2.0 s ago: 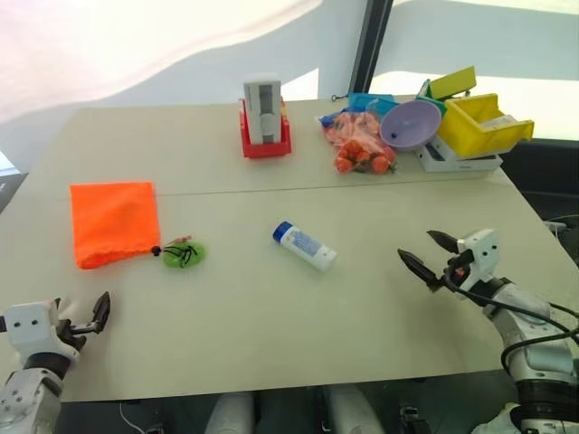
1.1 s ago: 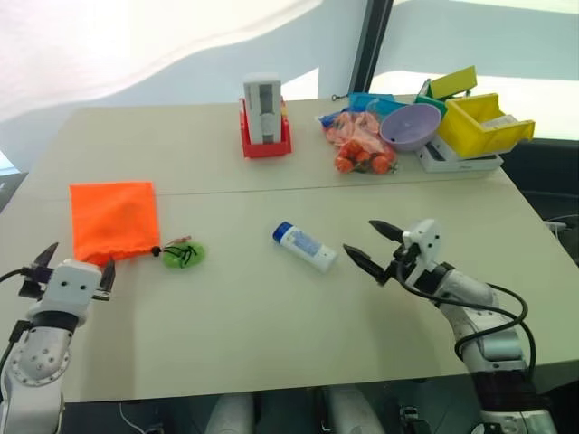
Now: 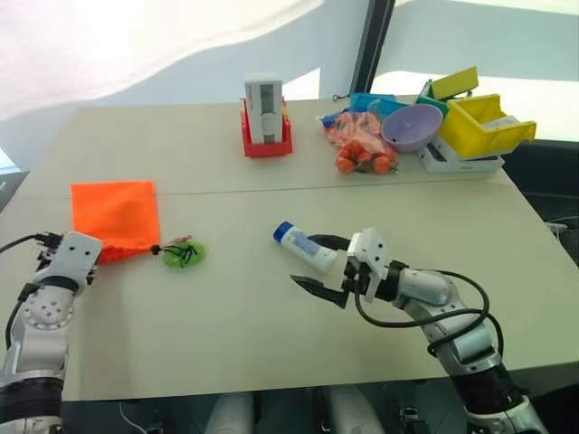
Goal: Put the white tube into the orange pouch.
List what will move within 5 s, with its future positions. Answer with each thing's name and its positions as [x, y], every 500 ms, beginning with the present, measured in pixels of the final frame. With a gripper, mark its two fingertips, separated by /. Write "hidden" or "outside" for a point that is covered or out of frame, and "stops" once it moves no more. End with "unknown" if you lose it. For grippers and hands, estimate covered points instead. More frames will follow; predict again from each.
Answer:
orange drawstring pouch: [116, 222] [124, 215] [151, 230] [178, 246] [193, 255] [194, 254] [195, 252] [198, 244] [204, 242] [217, 242] [213, 246]
white tube with blue cap: [305, 246] [305, 246] [305, 246] [305, 246] [305, 245] [303, 243] [299, 243] [256, 288] [251, 283] [255, 249] [243, 246]
left gripper: [83, 252]/[96, 256] [112, 247]/[119, 250] [138, 264]/[144, 267] [164, 280]/[168, 283] [187, 286]/[190, 289] [193, 280]/[196, 283] [197, 275]/[200, 278] [206, 250]/[211, 255] [217, 250]/[222, 255] [245, 255]/[248, 259] [244, 265]/[248, 268]
right gripper: [290, 276]/[308, 237] [299, 273]/[318, 238] [304, 269]/[324, 237] [309, 265]/[330, 237] [309, 263]/[330, 240] [311, 262]/[327, 246] [310, 263]/[327, 248] [280, 307]/[289, 279] [271, 301]/[282, 276] [266, 268]/[282, 249] [254, 265]/[272, 243]

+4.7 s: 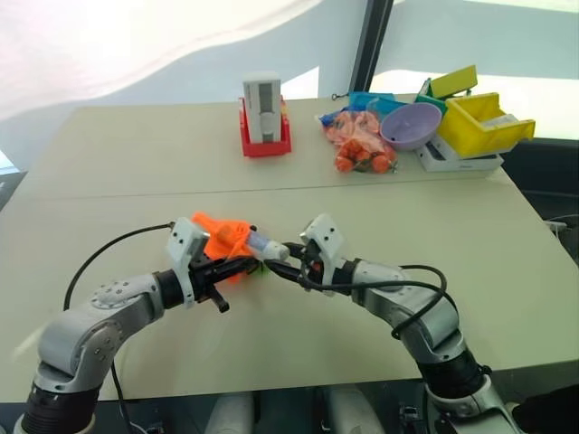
orange drawstring pouch: [220, 243] [209, 248] [198, 253] [196, 253] [187, 250] [182, 252] [182, 253] [189, 249] [198, 244] stops
white tube with blue cap: [256, 242] [234, 249] [212, 255] [207, 258] hidden hidden hidden hidden hidden hidden hidden
left gripper: [254, 258]/[258, 261] [238, 269]/[241, 273] [222, 281]/[223, 284] [211, 274]/[214, 276] [211, 276]/[213, 279] [198, 285]/[200, 287] [192, 288]/[195, 291] [196, 266]/[207, 276] [211, 231]/[229, 258] [241, 225]/[252, 256] [258, 223]/[264, 254]
right gripper: [264, 261]/[281, 244] [247, 267]/[266, 243] [231, 272]/[251, 241] [232, 278]/[242, 260] [208, 264]/[212, 257] [227, 267]/[235, 246] [251, 265]/[259, 244] [273, 250]/[274, 244] [293, 243]/[294, 235] [288, 240]/[289, 232] [285, 238]/[287, 231]

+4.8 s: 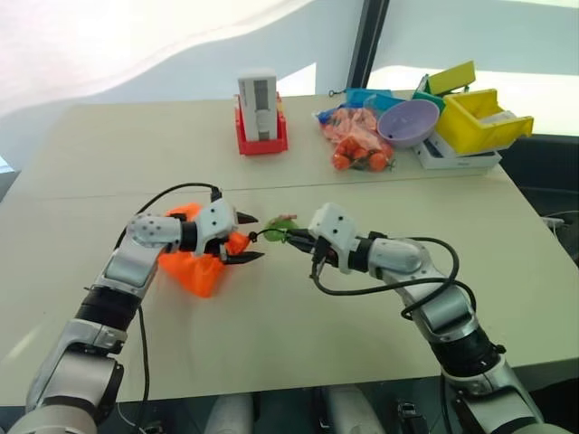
left gripper: [259, 221]/[265, 254] [256, 226]/[262, 254] [254, 232]/[259, 254] [255, 232]/[260, 251] [260, 232]/[263, 246] [261, 236]/[263, 243] [261, 237]/[263, 244] [254, 234]/[263, 258] [256, 225]/[264, 251] [257, 236]/[260, 245] [242, 246]/[244, 255]
right gripper: [285, 238]/[287, 231] [284, 238]/[286, 231] [284, 239]/[285, 231] [283, 239]/[285, 231] [283, 239]/[285, 231] [283, 239]/[285, 231] [283, 240]/[285, 231] [275, 243]/[277, 235] [274, 243]/[276, 235] [274, 243]/[276, 235] [288, 228]/[290, 221]

